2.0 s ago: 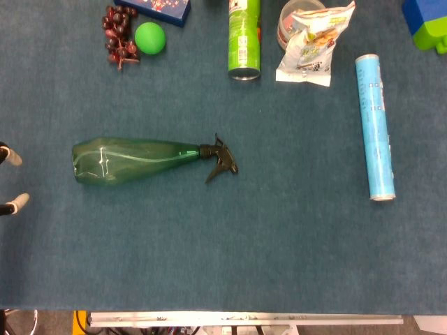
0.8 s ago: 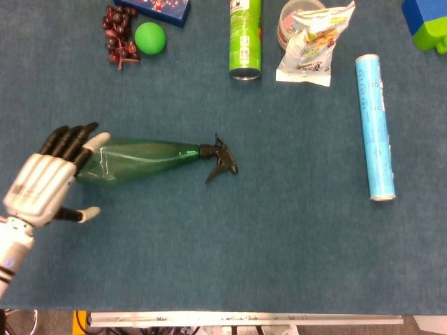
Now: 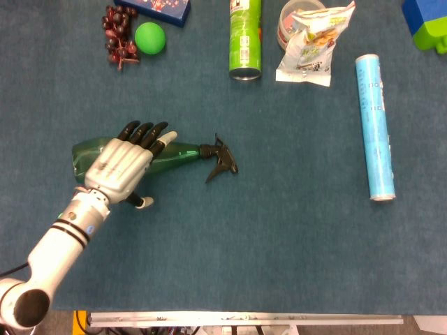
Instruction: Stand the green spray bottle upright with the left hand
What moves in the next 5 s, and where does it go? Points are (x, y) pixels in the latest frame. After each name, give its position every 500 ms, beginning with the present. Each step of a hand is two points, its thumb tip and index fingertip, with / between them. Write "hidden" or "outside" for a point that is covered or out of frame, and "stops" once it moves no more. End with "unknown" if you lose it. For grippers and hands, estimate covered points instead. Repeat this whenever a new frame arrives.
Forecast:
green spray bottle: (148, 159) (148, 159) (148, 159) (132, 165) (121, 166) (119, 168) (119, 168) (124, 168) (147, 156) (147, 131) (112, 121)
left robot hand: (152, 200)/(175, 134) (152, 189)/(175, 126) (137, 188)/(159, 132) (122, 188)/(137, 140) (107, 190)/(124, 140) (111, 191)/(132, 141) (112, 191)/(133, 143) (118, 191)/(135, 143) (143, 184)/(148, 135) (152, 164)/(141, 110) (125, 151)/(99, 99)

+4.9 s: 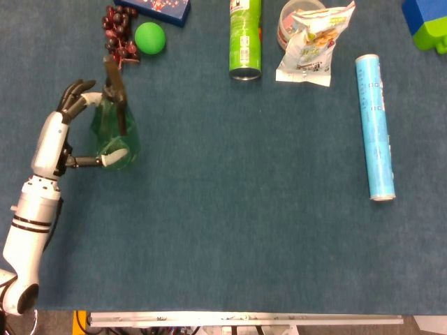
green spray bottle: (115, 121) (101, 121) (85, 121) (78, 125) (71, 128) (67, 129) (65, 129) (57, 132) (55, 134) (59, 136) (60, 137)
left robot hand: (127, 151)/(103, 98) (115, 150)/(85, 100) (103, 148)/(64, 102) (96, 149)/(55, 106) (90, 151)/(46, 110) (86, 151)/(41, 111) (86, 151)/(51, 101) (79, 147)/(43, 93) (71, 148)/(32, 93) (65, 154)/(25, 99) (52, 159)/(14, 107)

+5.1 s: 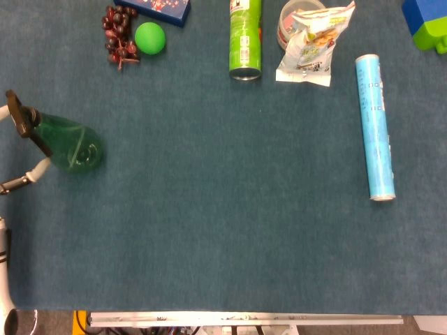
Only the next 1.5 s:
left robot hand: (49, 160)/(12, 108) (17, 158)/(0, 114) outside (10, 147)/(4, 140)

